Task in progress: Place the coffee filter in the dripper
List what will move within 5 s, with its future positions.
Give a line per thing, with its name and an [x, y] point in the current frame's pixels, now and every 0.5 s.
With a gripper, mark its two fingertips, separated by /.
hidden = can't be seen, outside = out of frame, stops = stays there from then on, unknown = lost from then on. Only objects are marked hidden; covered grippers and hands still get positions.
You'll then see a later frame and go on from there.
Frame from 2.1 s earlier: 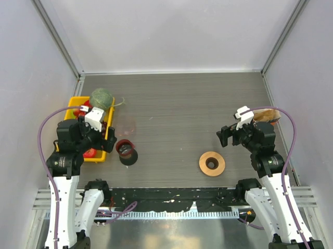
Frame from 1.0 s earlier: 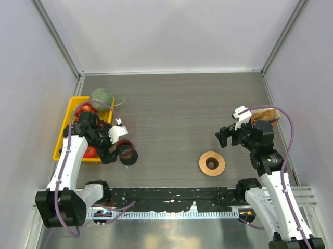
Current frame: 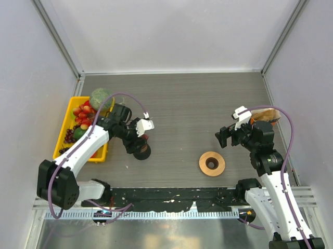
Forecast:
dark glass carafe with red rim: [141, 147] [158, 143] [170, 141] [176, 140] stops
wooden dripper holder ring: [212, 163] [212, 163] [212, 163] [212, 163] [212, 163] [212, 163] [212, 163] [212, 163] [211, 164] [210, 158] [208, 150]
robot's left gripper: [137, 138]/[141, 151] [159, 129]/[160, 143] [175, 130]/[173, 143] [175, 124]/[174, 141] [151, 129]/[155, 149] [152, 135]/[156, 154] [154, 136]/[157, 155] [154, 137]/[157, 156] [154, 139]/[157, 157] [155, 139]/[157, 157] [149, 137]/[153, 155]
robot's right gripper: [216, 134]/[232, 125] [216, 134]/[232, 125] [219, 133]/[235, 125] [218, 134]/[234, 126] [216, 141]/[229, 129] [216, 158]/[221, 146] [219, 157]/[223, 150] [218, 157]/[221, 152] [216, 157]/[217, 155] [217, 156]/[217, 155] [214, 144]/[214, 142]

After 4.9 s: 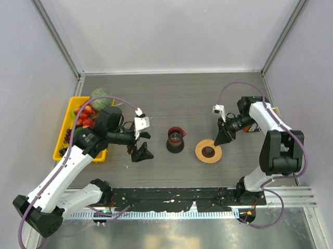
wooden dripper holder ring: [209, 151] [197, 143] [188, 142] [183, 142] [181, 137] [179, 131] stops
robot's left gripper: [150, 137]/[154, 156] [149, 132]/[155, 148] [164, 133]/[167, 145] [173, 143]/[173, 145] [170, 136]/[170, 135] [171, 133]/[171, 133] [169, 133]/[169, 132] [168, 134]/[170, 131] [161, 135]/[166, 134] [152, 133]/[155, 136] [159, 136]/[161, 139]
robot's right gripper: [214, 145]/[215, 143] [208, 133]/[208, 131] [199, 136]/[199, 135] [192, 133]/[192, 132] [189, 128]/[195, 121] [190, 124]/[199, 116] [190, 124]/[199, 116] [190, 124]/[199, 116] [191, 126]/[200, 117] [197, 133]/[206, 123] [197, 136]/[206, 126]

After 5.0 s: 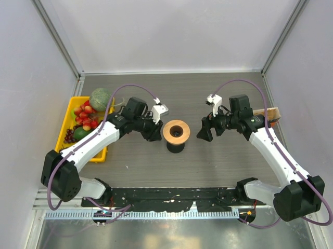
clear pink dripper cone: [125, 127] [125, 127] [125, 127] [125, 127] [126, 127] [127, 127] [144, 118] [162, 119] [175, 124] stops
robot's left gripper: [159, 135]/[162, 139] [161, 135]/[165, 141] [132, 120]/[142, 128] [109, 131]/[120, 130] [110, 131]/[119, 129] [118, 130]/[118, 130] [138, 114]/[139, 114] [157, 118]/[157, 119] [167, 122]/[167, 122] [167, 120]/[168, 120] [167, 120]/[171, 121]
robot's right gripper: [197, 136]/[206, 126] [197, 136]/[206, 126] [197, 136]/[206, 126] [198, 135]/[208, 125] [198, 134]/[208, 125] [200, 129]/[212, 118] [205, 123]/[219, 110] stops

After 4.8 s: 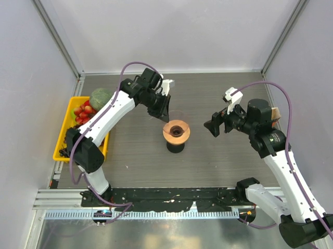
robot's left gripper: [168, 121]/[169, 121] [161, 114]/[170, 116] [158, 121]/[163, 123] [163, 122]/[166, 123] [160, 120]/[164, 121] [162, 122]/[165, 122] [164, 121]/[166, 121] stops
robot's right gripper: [205, 124]/[219, 113] [204, 125]/[217, 113] [193, 121]/[202, 115] [191, 118]/[197, 114] [191, 119]/[195, 116] [189, 121]/[192, 118] [188, 121]/[190, 120] stops

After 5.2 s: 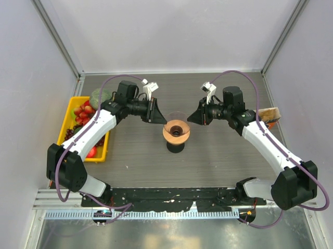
robot's left gripper: [166, 123]/[167, 123] [166, 123]/[167, 124] [165, 123]/[167, 124] [165, 123]/[167, 124] [163, 125]/[169, 127] [148, 107]/[158, 114] [140, 119]/[149, 134] [143, 129]/[148, 145] [140, 129]/[146, 145] [128, 135]/[136, 155] [135, 130]/[140, 149]
robot's right gripper: [188, 120]/[189, 119] [188, 120]/[188, 119] [187, 119]/[188, 118] [188, 119]/[189, 118] [187, 123]/[193, 117] [202, 112]/[213, 100] [252, 110]/[263, 99] [271, 107]/[275, 100] [273, 104]/[277, 97] [264, 119]/[268, 111] [260, 119]/[262, 111]

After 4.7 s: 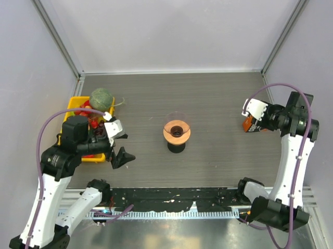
robot's left gripper: [128, 136]/[136, 156] [138, 120]/[141, 141] [145, 118]/[149, 137] [148, 115]/[153, 132] [149, 115]/[153, 132] [149, 114]/[153, 131] stops
robot's right gripper: [261, 120]/[265, 111] [270, 102]/[273, 94] [279, 97]/[279, 90] [277, 110]/[277, 104] [278, 119]/[277, 113] [278, 119]/[276, 111] [276, 119]/[275, 113] [273, 120]/[272, 114] stops

